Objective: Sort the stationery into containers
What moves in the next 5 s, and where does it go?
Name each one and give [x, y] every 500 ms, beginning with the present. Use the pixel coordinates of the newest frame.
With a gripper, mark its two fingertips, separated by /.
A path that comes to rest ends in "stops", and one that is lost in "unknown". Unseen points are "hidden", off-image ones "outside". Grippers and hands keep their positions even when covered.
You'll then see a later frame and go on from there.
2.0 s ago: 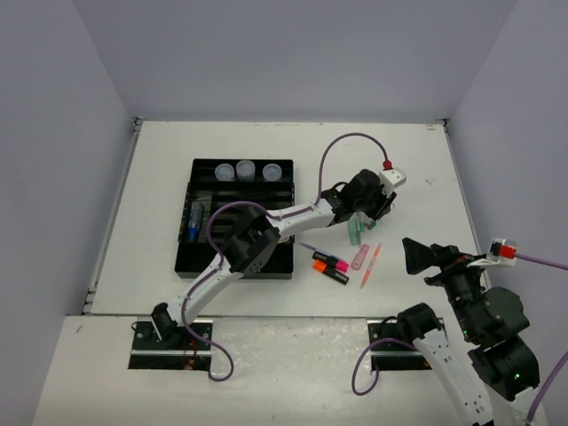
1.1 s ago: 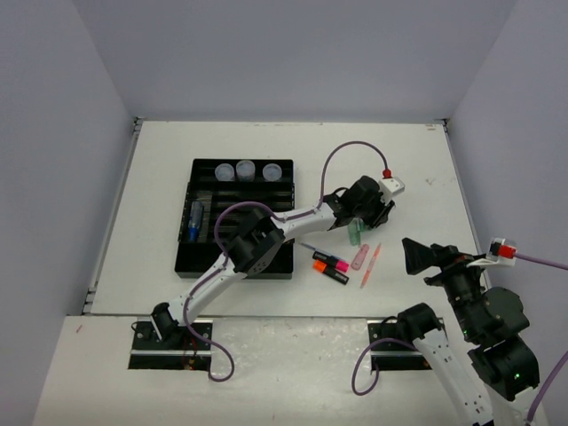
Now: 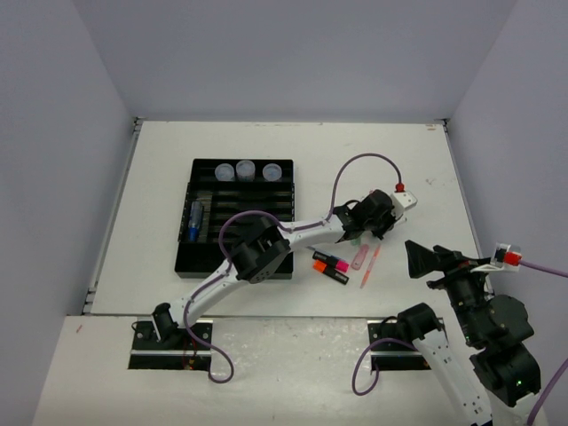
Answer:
white marker with green cap: [393, 228] [397, 215] [355, 187] [279, 176] [266, 181] [258, 186] [264, 187] stops
robot's left gripper: [390, 227]/[391, 228] [400, 216]/[401, 217] [335, 176]/[336, 177] [271, 154]/[272, 155] [251, 174]/[252, 175] [257, 187]/[257, 188] [265, 183]/[265, 186] [268, 181]/[267, 188] [330, 128]/[341, 159] [343, 179]/[364, 192] [356, 190]/[366, 194]

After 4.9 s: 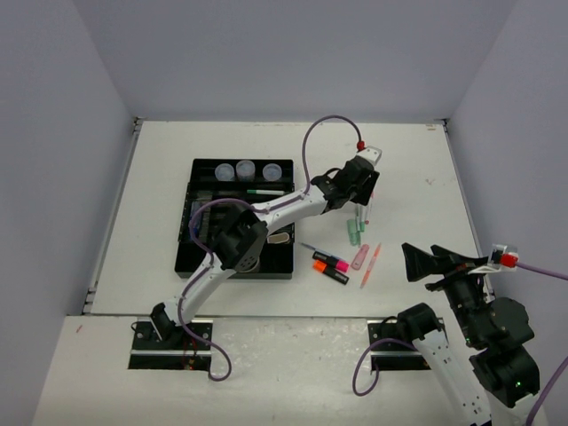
white marker with green cap: [362, 214] [362, 214] [359, 213] [357, 210] [356, 205] hidden hidden hidden [263, 187] stops
thin green pen: [358, 225] [358, 225] [352, 225] [344, 225] [339, 223] stops
pale green highlighter: [352, 232] [352, 232] [347, 232] [339, 232] [333, 232] stops
robot's left gripper: [354, 188]/[367, 194] [356, 199]/[364, 202] [357, 199]/[362, 201] [356, 197]/[358, 198] [358, 201]/[360, 202] [371, 162]/[372, 164] [287, 157]/[288, 160] [282, 186]/[282, 188] [280, 185]/[281, 187] [279, 187]/[280, 189] [281, 162]/[282, 189]

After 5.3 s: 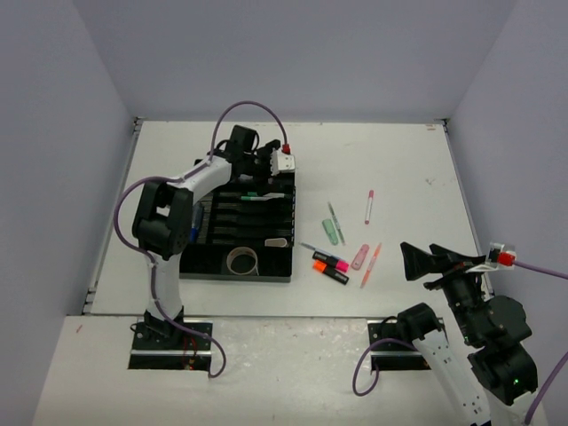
white marker with pink cap: [369, 207] [369, 207] [369, 207] [369, 207] hidden hidden hidden hidden hidden [264, 187] [264, 194]
robot's left gripper: [278, 162]/[280, 190] [286, 126]/[300, 152] [323, 117]/[340, 129] [364, 183]/[386, 196] [362, 198]/[371, 204] [366, 202]/[372, 207] [365, 206]/[365, 207] [369, 193]/[369, 193] [281, 180]/[281, 180] [265, 190]/[265, 191] [265, 186]/[264, 193]

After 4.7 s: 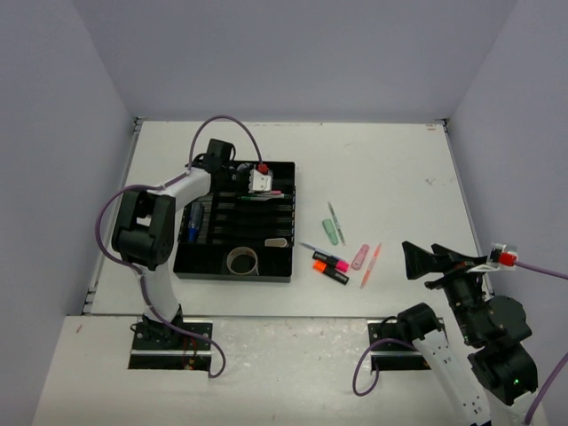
thin green pen: [336, 223] [336, 223] [336, 223] [336, 223] [337, 223] [337, 223] [316, 213] [292, 202] [271, 200] [261, 206] [259, 210]
robot's left gripper: [265, 187]/[265, 192] [265, 170]/[266, 186] [219, 130]/[248, 147] [215, 194]/[241, 204] [207, 208]/[235, 216] [210, 209]/[237, 218] [211, 209]/[238, 219] [211, 209]/[237, 219] [186, 206]/[218, 209] [189, 207]/[220, 211] [192, 207]/[223, 212]
robot's right gripper: [406, 241]/[434, 243] [406, 241]/[433, 243] [359, 221]/[387, 224] [347, 221]/[360, 222] [336, 218]/[347, 217] [337, 224]/[345, 223] [335, 219]/[337, 219] [336, 201]/[337, 201] [255, 198]/[256, 197] [261, 206]/[261, 204] [263, 207]/[264, 197]

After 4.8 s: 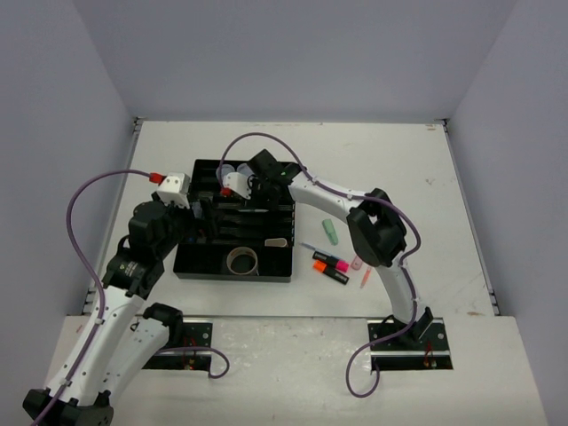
thin orange pen: [371, 265] [371, 265] [371, 265] [371, 265] [370, 265] [362, 254] [330, 201] [285, 179] [263, 189] [262, 207] [262, 209]
robot's left gripper: [192, 207]/[223, 212] [191, 207]/[222, 212] [187, 208]/[219, 212] [194, 211]/[225, 216] [193, 212]/[225, 217] [195, 213]/[227, 220] [192, 213]/[225, 219] [162, 209]/[196, 206] stops
robot's right gripper: [262, 207]/[263, 200] [266, 202]/[269, 192] [358, 224]/[372, 225] [374, 247]/[383, 251] [370, 258]/[376, 260] [369, 259]/[370, 260] [360, 218]/[362, 218] [274, 163]/[275, 162] [259, 190]/[259, 189] [260, 203]/[260, 196] [269, 189]/[274, 179]

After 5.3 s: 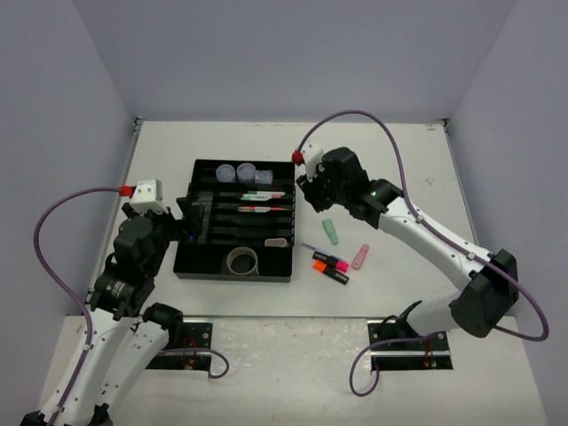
thin blue pen: [321, 252] [321, 252] [321, 252] [321, 252] [321, 251] [313, 226] [295, 201] [271, 193] [270, 203] stops
black highlighter with pink cap: [330, 261] [330, 261] [330, 261] [330, 261] [330, 261] [325, 269] [321, 275] stops
black highlighter with orange cap: [331, 272] [331, 272] [331, 272] [331, 272] [331, 272] [324, 283] [319, 291] stops
robot's right gripper: [306, 198]/[313, 190] [309, 236]/[313, 231] [308, 242]/[312, 237] [308, 247]/[312, 242] [309, 248]/[312, 245] [316, 240]/[317, 239] [280, 192]/[281, 191] [253, 193]/[253, 191] [256, 206]/[256, 201] [254, 205]/[254, 200] [309, 186]/[319, 179]

